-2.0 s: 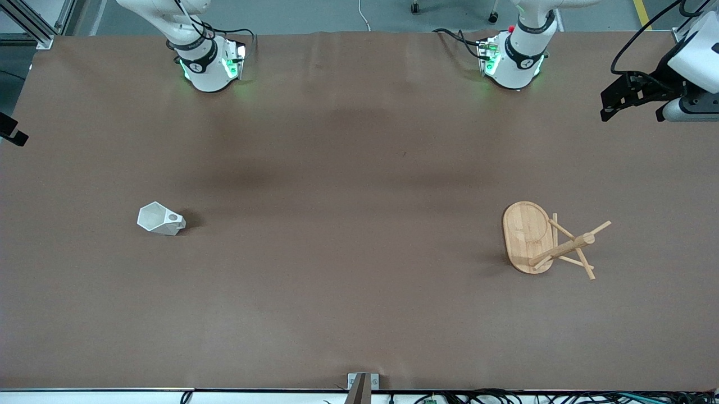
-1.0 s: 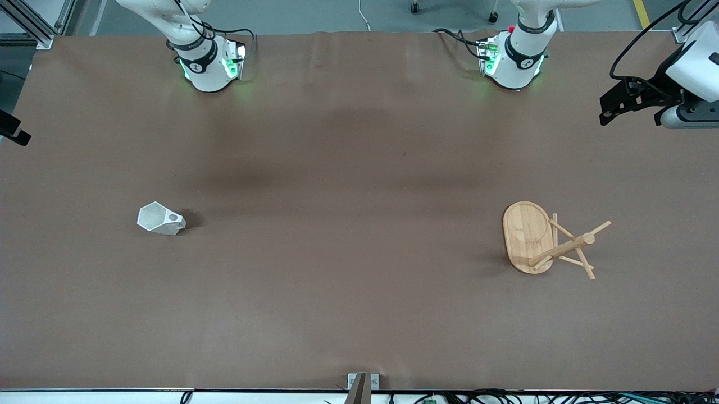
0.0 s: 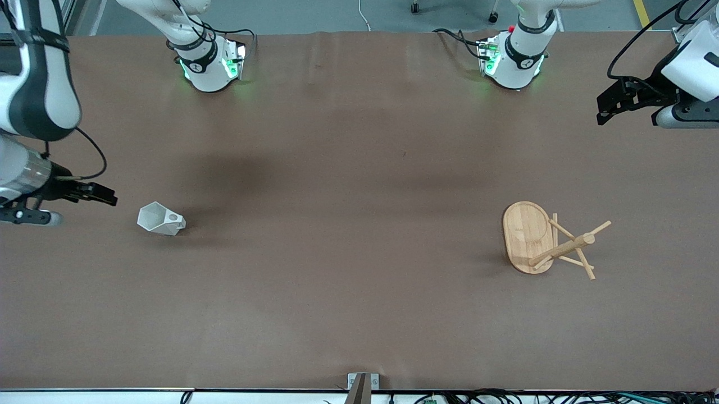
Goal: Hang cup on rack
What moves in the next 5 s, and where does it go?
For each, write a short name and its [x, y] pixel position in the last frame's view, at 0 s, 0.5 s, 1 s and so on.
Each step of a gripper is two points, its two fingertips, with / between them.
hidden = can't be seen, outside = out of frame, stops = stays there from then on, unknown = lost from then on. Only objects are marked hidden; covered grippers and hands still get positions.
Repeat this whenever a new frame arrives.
white faceted cup: [161, 219] [161, 219] [161, 219] [161, 219] [159, 220] [174, 216] [232, 204] [298, 175] [327, 154] [343, 140] [345, 135]
robot's left gripper: [601, 121]/[651, 121] [598, 121]/[648, 121] [596, 120]/[646, 121] [595, 120]/[646, 121] [588, 119]/[639, 121] [535, 104]/[580, 115] [436, 69]/[475, 93] [382, 52]/[412, 83] [359, 68]/[377, 105] [355, 94]/[368, 132] [358, 96]/[366, 134]
robot's right gripper: [77, 198]/[112, 201] [109, 211]/[138, 214] [127, 215]/[153, 218] [139, 219]/[150, 220] [147, 218]/[149, 218] [143, 219]/[144, 219] [226, 207]/[227, 207] [294, 176]/[295, 176] [323, 157]/[324, 156] [337, 145]/[338, 144] [340, 139]/[340, 139]

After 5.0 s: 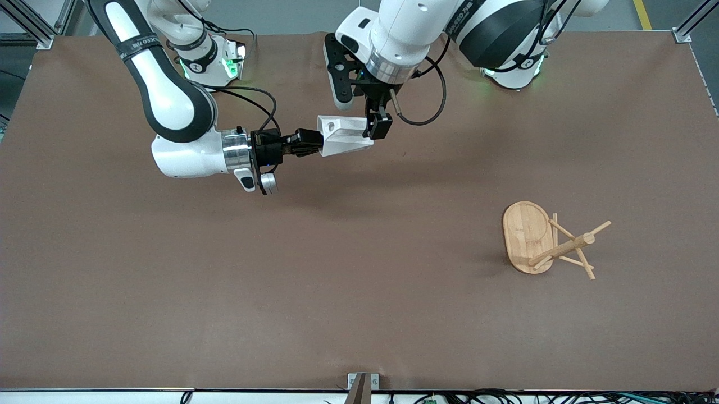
white faceted cup: [345, 135] [345, 135] [345, 135] [346, 135] [347, 136] [362, 151] [415, 186] [462, 202] [493, 205] [514, 206] [519, 211]
robot's left gripper: [358, 96]/[366, 134] [360, 106]/[367, 144] [356, 111]/[363, 148] [353, 118]/[359, 149] [355, 121]/[360, 150] [371, 134]/[379, 163] [430, 168]/[449, 196] [457, 172]/[486, 192] [496, 181]/[526, 192] [500, 184]/[527, 194] [509, 189]/[534, 200]
robot's right gripper: [340, 139]/[340, 139] [340, 139]/[340, 139] [340, 139]/[341, 139] [341, 139]/[341, 139] [341, 139]/[341, 138] [336, 146]/[338, 138] [279, 177]/[284, 167] [177, 192]/[197, 191] [72, 179]/[108, 181] [10, 125]/[54, 134] outside/[35, 142]

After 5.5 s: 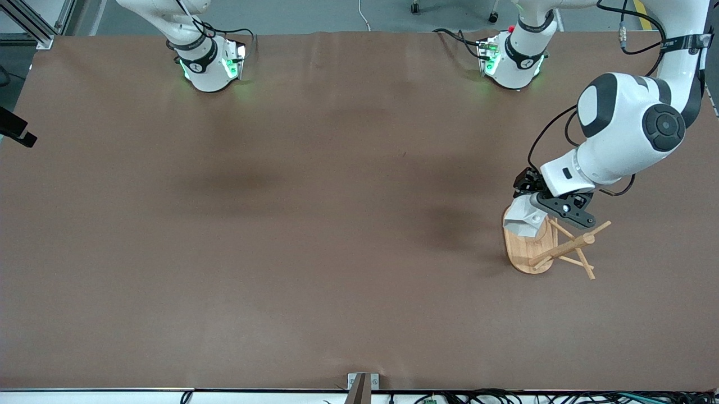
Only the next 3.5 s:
white faceted cup: [525, 217] [533, 223] [539, 228] [544, 234] [548, 239] stops
robot's left gripper: [518, 195]/[542, 207] [525, 201]/[550, 213] [530, 206]/[555, 218] [533, 209]/[558, 220] [539, 210]/[574, 225] [553, 180]/[592, 189] [582, 148]/[629, 153] [588, 133]/[636, 137]

